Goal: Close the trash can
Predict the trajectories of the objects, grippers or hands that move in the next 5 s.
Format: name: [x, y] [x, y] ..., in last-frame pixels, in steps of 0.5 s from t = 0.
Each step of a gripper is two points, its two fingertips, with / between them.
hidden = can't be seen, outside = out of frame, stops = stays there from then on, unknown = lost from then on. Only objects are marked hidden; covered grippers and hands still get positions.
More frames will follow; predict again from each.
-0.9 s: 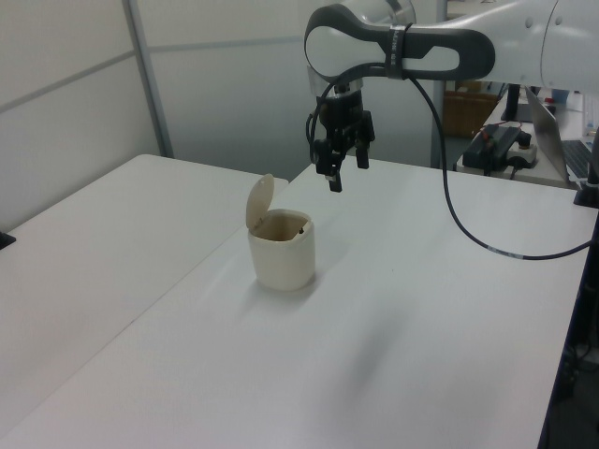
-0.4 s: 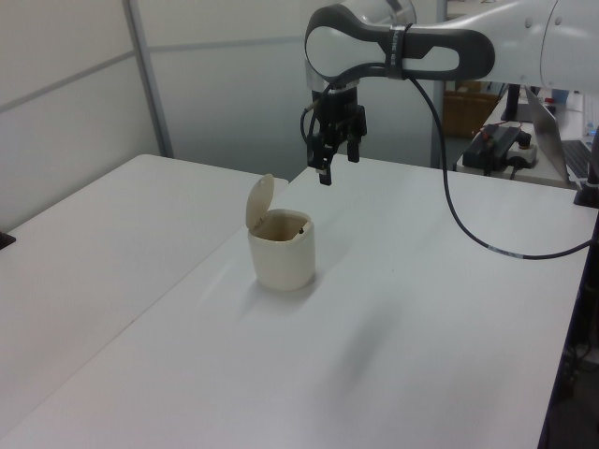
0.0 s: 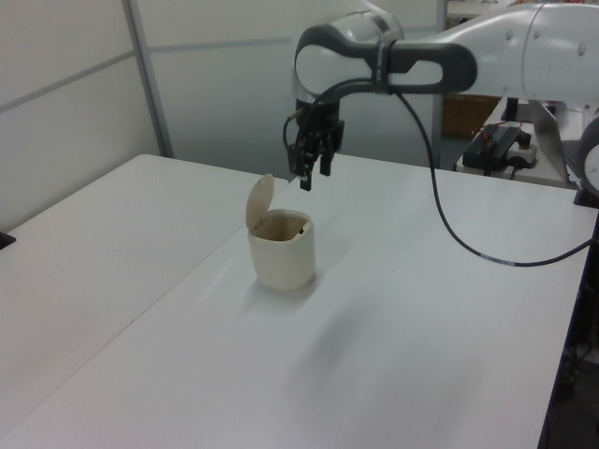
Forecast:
cream trash can lid: [260, 201] [260, 201] [260, 201] [260, 201] [268, 206] [277, 217] [280, 224] stops
gripper: [326, 175]/[307, 190] [282, 180]/[276, 184] [256, 169]/[255, 169] [249, 178]/[249, 178] [266, 197]/[265, 197] [281, 216]/[281, 216] [290, 229]/[289, 230] [291, 234]/[291, 235] [287, 236]/[286, 236] [288, 214]/[271, 227] [329, 189]/[300, 210]

